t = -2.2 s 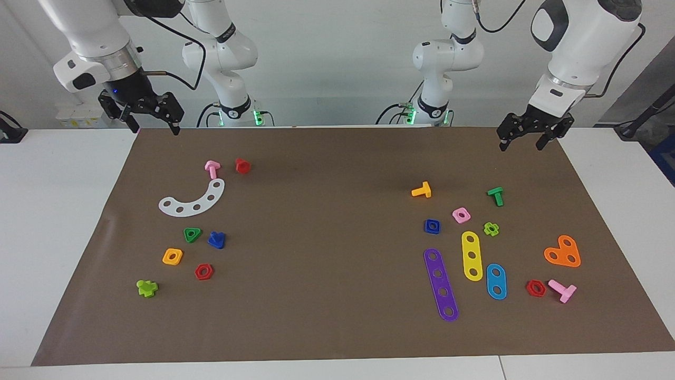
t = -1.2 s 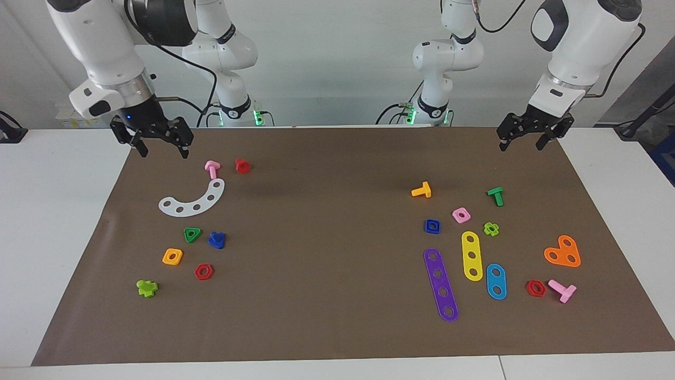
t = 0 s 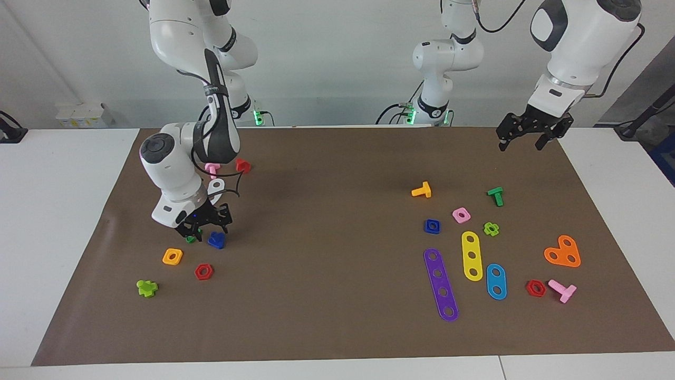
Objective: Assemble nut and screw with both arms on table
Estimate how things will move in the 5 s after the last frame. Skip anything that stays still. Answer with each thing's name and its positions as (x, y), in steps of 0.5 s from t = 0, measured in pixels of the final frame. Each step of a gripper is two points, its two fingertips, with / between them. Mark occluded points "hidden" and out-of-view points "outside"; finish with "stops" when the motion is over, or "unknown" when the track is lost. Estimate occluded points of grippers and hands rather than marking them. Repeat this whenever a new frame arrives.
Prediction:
blue screw: (216, 240) (216, 240) (216, 240) (244, 230) (278, 218) (315, 209) (337, 214) (342, 219) stops
robot's left gripper: (505, 148)/(539, 147) (505, 148)/(539, 146) (505, 148)/(539, 146) (506, 148)/(540, 147) (506, 148)/(540, 146) (507, 148)/(541, 147) (509, 152)/(544, 150) (504, 153)/(538, 152) (491, 161)/(524, 161) (457, 195)/(489, 198) (435, 214)/(464, 219)
robot's right gripper: (200, 239)/(225, 231) (206, 240)/(224, 234) (212, 243)/(218, 241) (212, 242)/(218, 240) (245, 224)/(252, 224) (315, 209)/(322, 209) (339, 215)/(345, 216) (336, 218)/(348, 220) (296, 201)/(327, 207) (214, 178)/(248, 183) (151, 144)/(187, 147)

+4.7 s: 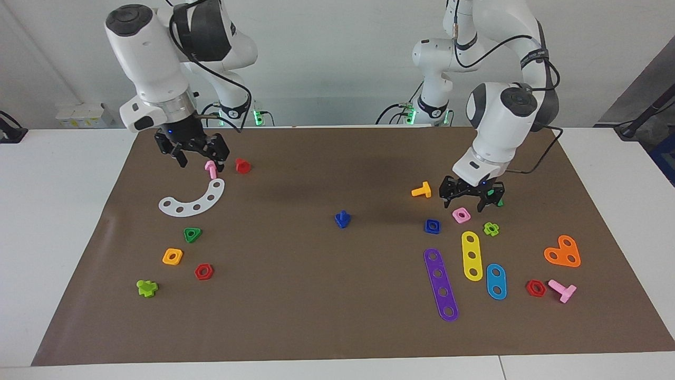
blue square nut: (431, 226) (431, 226) (431, 226) (431, 226) (432, 226) (431, 227) (418, 224) (380, 213) (361, 207) (346, 206) (340, 207)
robot's left gripper: (447, 206)/(478, 210) (428, 219)/(455, 225) (424, 221)/(448, 227) (424, 223)/(445, 229) (426, 225)/(442, 229) (427, 225)/(441, 229) (410, 223)/(424, 224) (372, 214)/(386, 213) (353, 207)/(367, 207) (335, 204)/(349, 203) (331, 206)/(345, 205)
robot's right gripper: (185, 164)/(219, 169) (140, 141)/(177, 143) (149, 142)/(186, 144) (142, 140)/(180, 142) stops

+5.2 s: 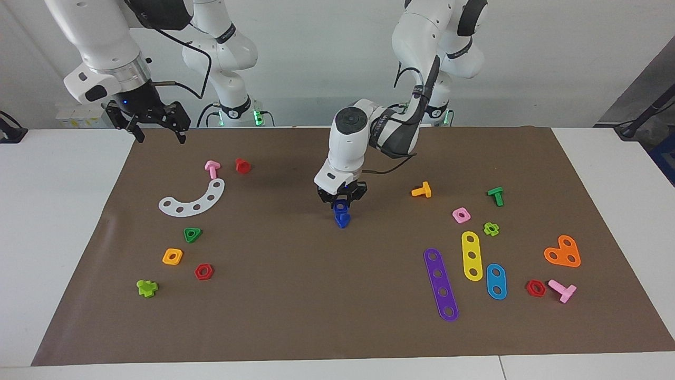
robot's left gripper: (332, 207)/(346, 206) (335, 210)/(349, 208) (336, 212)/(350, 210) (335, 214)/(349, 213) (331, 214)/(353, 212) (337, 209)/(361, 206) (377, 211)/(403, 210) (459, 183)/(489, 186) (486, 133)/(521, 135) (489, 131)/(525, 132) (497, 136)/(534, 137)

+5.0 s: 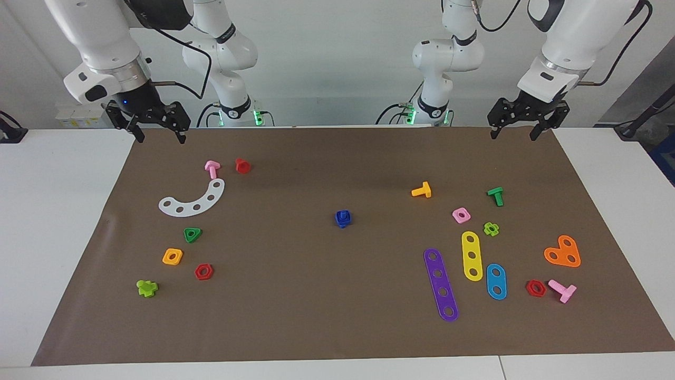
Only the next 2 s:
robot's left gripper: (496, 136)/(533, 137) (526, 135)/(562, 133) stops

